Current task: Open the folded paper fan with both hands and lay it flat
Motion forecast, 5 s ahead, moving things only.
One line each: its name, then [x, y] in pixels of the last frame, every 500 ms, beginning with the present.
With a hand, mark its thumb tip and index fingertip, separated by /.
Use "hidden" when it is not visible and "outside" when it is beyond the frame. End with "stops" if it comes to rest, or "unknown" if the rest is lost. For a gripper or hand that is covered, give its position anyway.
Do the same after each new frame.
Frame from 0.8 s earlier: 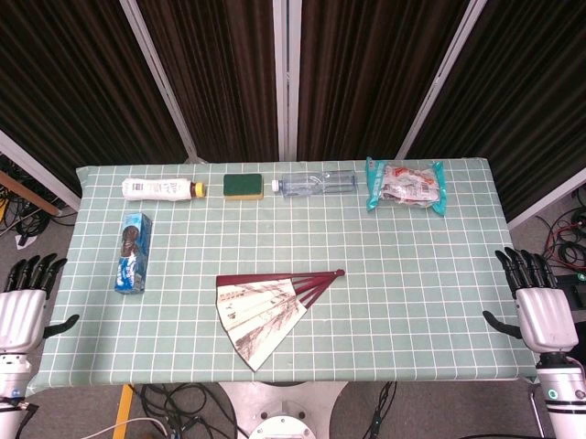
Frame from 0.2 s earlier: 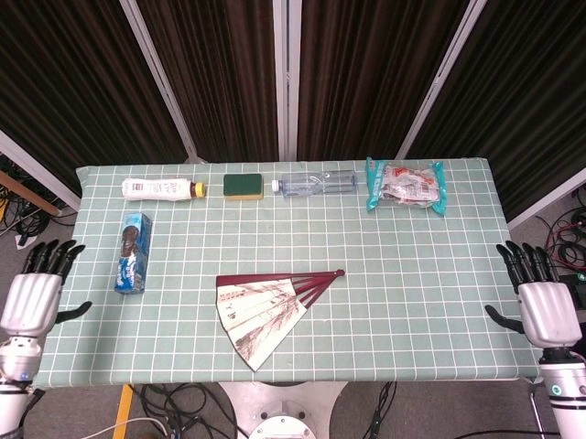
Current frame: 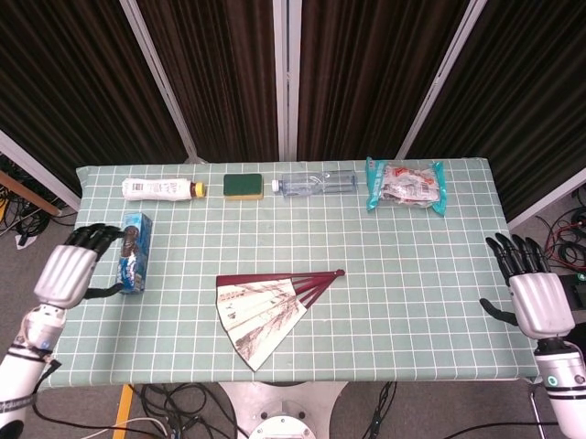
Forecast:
paper folding fan with dark red ribs: [266, 309] [266, 309] [266, 309] [266, 309] [266, 309] [265, 312] [257, 298] [252, 269] [257, 252] stops
left robot hand: [122, 285]/[124, 234] [189, 283]/[201, 245] [247, 282]/[266, 256] [263, 286]/[275, 263] [269, 290]/[279, 270] [272, 290]/[279, 276] [265, 277]/[266, 265] [248, 254]/[241, 244] [236, 239]/[221, 234] [239, 247]/[223, 241] [233, 251]/[219, 245]
right robot hand: [481, 300]/[487, 239] [482, 299]/[487, 238] [483, 299]/[487, 238] [488, 299]/[492, 238] [491, 300]/[497, 239] [493, 301]/[500, 240] [478, 299]/[484, 238] [429, 295]/[427, 239] [357, 283]/[345, 235] [314, 263]/[309, 225] [313, 244]/[307, 220]

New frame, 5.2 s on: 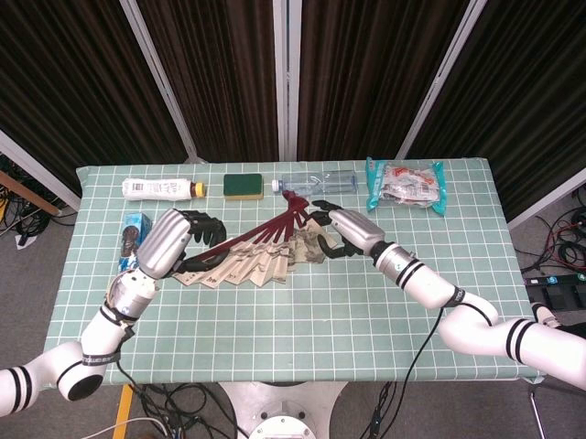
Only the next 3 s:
paper folding fan with dark red ribs: [262, 250] [280, 244] [289, 246] [294, 253] [293, 268] [291, 273] [291, 273]
left robot hand: [228, 252]/[215, 245] [227, 265]/[225, 258] [234, 275]/[244, 262] [243, 287]/[257, 269] [252, 312]/[279, 277] [249, 325]/[274, 270] [120, 273]/[110, 218]
right robot hand: [319, 236]/[308, 217] [363, 212]/[356, 203] [385, 222]/[378, 212] [391, 231]/[383, 221] [397, 247]/[385, 218] [405, 272]/[394, 223] [472, 277]/[470, 225]

